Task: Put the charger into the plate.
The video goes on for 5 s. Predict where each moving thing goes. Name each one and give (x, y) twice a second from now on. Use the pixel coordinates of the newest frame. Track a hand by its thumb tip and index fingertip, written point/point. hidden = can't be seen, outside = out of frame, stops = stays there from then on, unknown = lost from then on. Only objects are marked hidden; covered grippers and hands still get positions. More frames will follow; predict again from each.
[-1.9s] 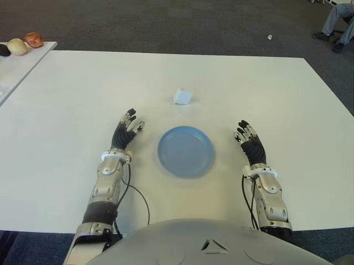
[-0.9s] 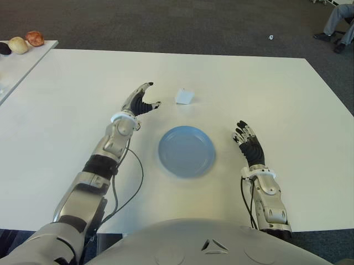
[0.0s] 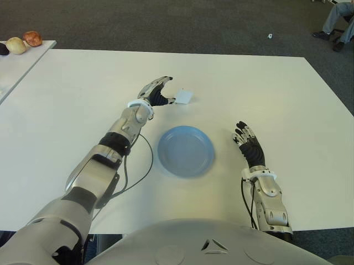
white charger: (183, 97) (183, 97) (183, 97) hidden (183, 97) (183, 97) (181, 97) (177, 97) (170, 95) (158, 100) (146, 113)
left robot hand: (176, 99)/(172, 78) (188, 100)/(188, 78) (199, 102)/(202, 78) (201, 104)/(207, 81) (199, 106)/(204, 84) (193, 109)/(197, 87) (187, 109)/(191, 88) (182, 109)/(185, 88) (175, 107)/(175, 86) (160, 110)/(160, 91) (142, 120)/(145, 104)
right robot hand: (233, 135)/(240, 122) (233, 135)/(240, 122) (232, 135)/(240, 123) (233, 136)/(240, 123) (233, 136)/(240, 124) (234, 137)/(240, 125) (235, 138)/(241, 126) (238, 138)/(244, 125) (240, 138)/(246, 125) (241, 137)/(248, 124) (243, 136)/(249, 123)

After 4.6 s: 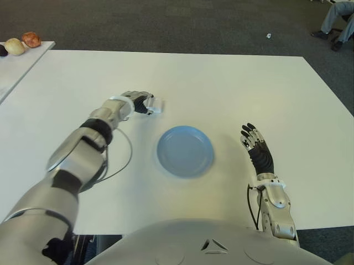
white charger: (154, 105) (144, 115) stops
left robot hand: (153, 113)/(153, 96) (139, 122)/(143, 105) (131, 130)/(142, 112) (131, 128)/(144, 108) (139, 123)/(152, 101) (144, 103)/(148, 78) (158, 101)/(157, 79) (161, 105)/(160, 87) (156, 111)/(157, 92) (153, 104)/(150, 85) (152, 99)/(143, 83)

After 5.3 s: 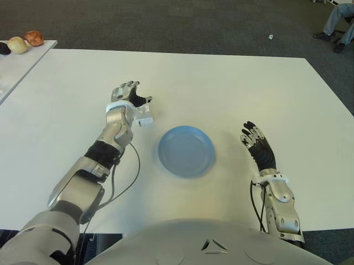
left robot hand: (152, 98)/(139, 83) (148, 97)/(132, 86) (150, 101)/(133, 92) (148, 104)/(136, 91) (142, 108)/(136, 93) (137, 114)/(134, 97) (135, 120)/(135, 102) (136, 121)/(137, 102) (139, 115)/(141, 96) (143, 110)/(146, 90) (144, 106)/(147, 86)

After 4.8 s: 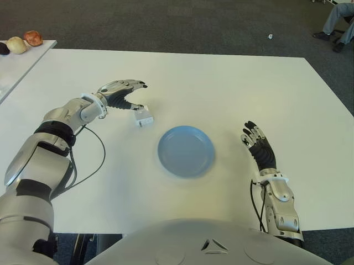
left robot hand: (144, 107)/(147, 87) (144, 105)/(147, 86) (144, 99)/(145, 80) (146, 101)/(144, 84) (147, 103)/(144, 88) (148, 105)/(143, 92) (150, 109)/(145, 95) (152, 110)/(147, 97) (152, 112)/(147, 99) (152, 116)/(146, 102) (152, 119)/(146, 105)

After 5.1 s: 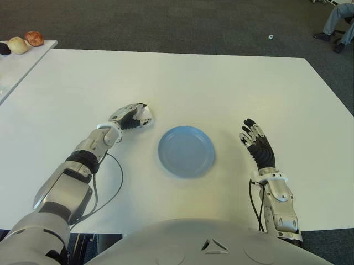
white charger: (144, 115) (144, 115) (144, 116) (144, 117) (143, 118) (142, 118) (141, 118) (138, 117) (133, 117) (133, 110) (136, 98)
left robot hand: (152, 120)/(146, 105) (152, 120)/(146, 106) (152, 123)/(148, 106) (152, 126)/(149, 107) (150, 127)/(148, 108) (149, 127)/(147, 108) (148, 127)/(144, 108) (145, 126)/(140, 108) (140, 126)/(132, 107) (140, 120)/(132, 99) (143, 109)/(135, 86)

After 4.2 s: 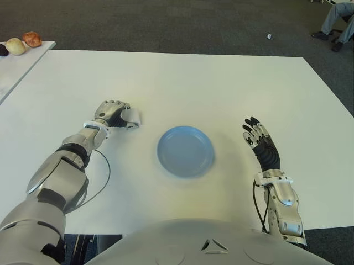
white charger: (131, 117) (134, 105) (138, 93) (141, 81) (160, 88) (180, 96) (186, 111) (189, 119) (188, 124) (186, 127) (182, 132)
left robot hand: (138, 126)/(129, 107) (141, 116)/(133, 94) (144, 105)/(137, 81) (148, 95)/(141, 67) (165, 104)/(161, 75) (183, 113)/(181, 82) (190, 125)/(188, 97) (192, 133)/(191, 105) (192, 137)/(191, 111) (190, 139)/(189, 114) (185, 143)/(186, 119)

